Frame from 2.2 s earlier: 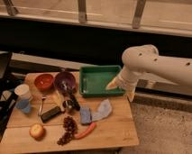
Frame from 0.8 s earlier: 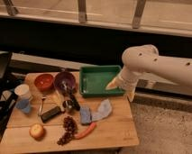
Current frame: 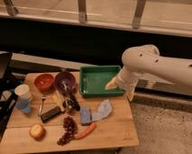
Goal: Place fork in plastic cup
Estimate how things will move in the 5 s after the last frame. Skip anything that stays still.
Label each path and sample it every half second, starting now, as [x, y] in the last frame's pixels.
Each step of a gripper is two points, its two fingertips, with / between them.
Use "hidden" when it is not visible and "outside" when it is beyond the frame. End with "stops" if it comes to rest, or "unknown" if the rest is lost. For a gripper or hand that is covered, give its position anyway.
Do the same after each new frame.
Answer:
robot's right gripper: [110, 89]/[132, 99] [91, 84]/[114, 91] [63, 86]/[88, 89] [65, 86]/[90, 88] [60, 83]/[85, 82] [49, 85]/[72, 83] [44, 87]/[66, 85] [41, 87]/[63, 86] [41, 89]/[63, 87] [33, 89]/[55, 87] [31, 90]/[52, 88]

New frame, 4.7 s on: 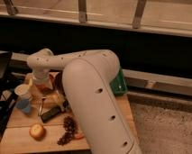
robot's right gripper: [32, 89]/[53, 87] [31, 90]/[53, 88] [28, 91]/[50, 89] [30, 93]/[51, 91] [34, 94]/[54, 92] [36, 94]/[55, 91] [36, 93]/[55, 91] [34, 95]/[53, 92] [36, 96]/[55, 93] [36, 96]/[54, 92] [41, 95]/[48, 93]

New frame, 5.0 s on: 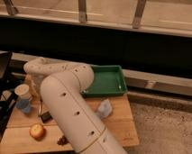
metal fork: [41, 106] [40, 107] [43, 102] [40, 91] [29, 84] [22, 89] [23, 92] [25, 95] [26, 98] [27, 101] [26, 101]
robot's right gripper: [41, 95]/[48, 93] [45, 95]/[46, 95] [47, 90]/[49, 90] [45, 79]/[46, 79] [36, 68]/[37, 68] [28, 71]/[30, 71] [29, 76]/[30, 76] [30, 80]/[32, 80] [31, 84]/[32, 84] [32, 85]/[33, 85] [31, 86]/[33, 86]

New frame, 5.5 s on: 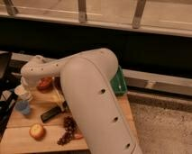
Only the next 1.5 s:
robot's right gripper: [30, 87]/[32, 87] [29, 89]/[31, 89] [26, 91]/[33, 89] [20, 92]/[37, 87]

